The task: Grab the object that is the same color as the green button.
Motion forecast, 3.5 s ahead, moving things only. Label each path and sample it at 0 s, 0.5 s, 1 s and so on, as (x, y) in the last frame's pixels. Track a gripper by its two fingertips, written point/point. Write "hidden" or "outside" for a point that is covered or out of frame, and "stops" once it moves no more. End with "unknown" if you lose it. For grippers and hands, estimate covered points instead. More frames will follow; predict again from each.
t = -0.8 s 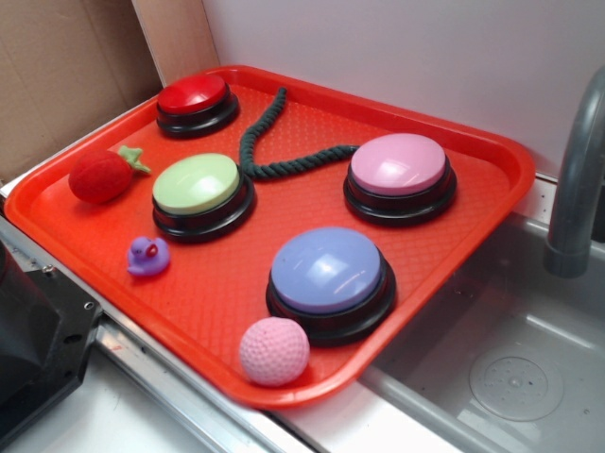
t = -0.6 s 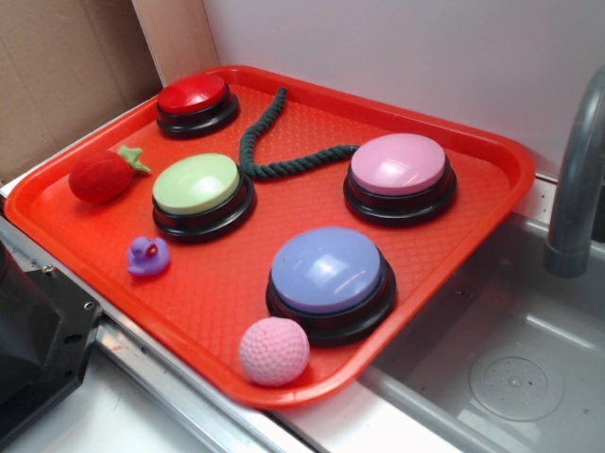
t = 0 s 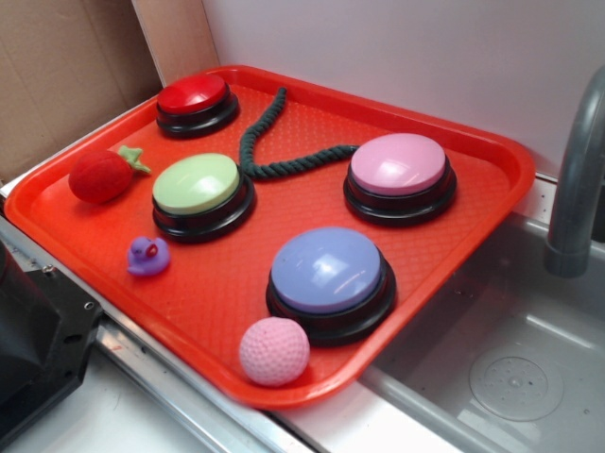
dark green rope: (264, 172) (264, 172) (264, 172) (264, 172) (266, 174) (262, 170) (246, 152) (212, 83)
robot's right gripper: outside (170, 50)/(236, 57) (201, 106)/(261, 117) (221, 136)/(278, 148) (249, 147)/(288, 151) (249, 150)/(268, 152) (239, 88)/(255, 90) outside

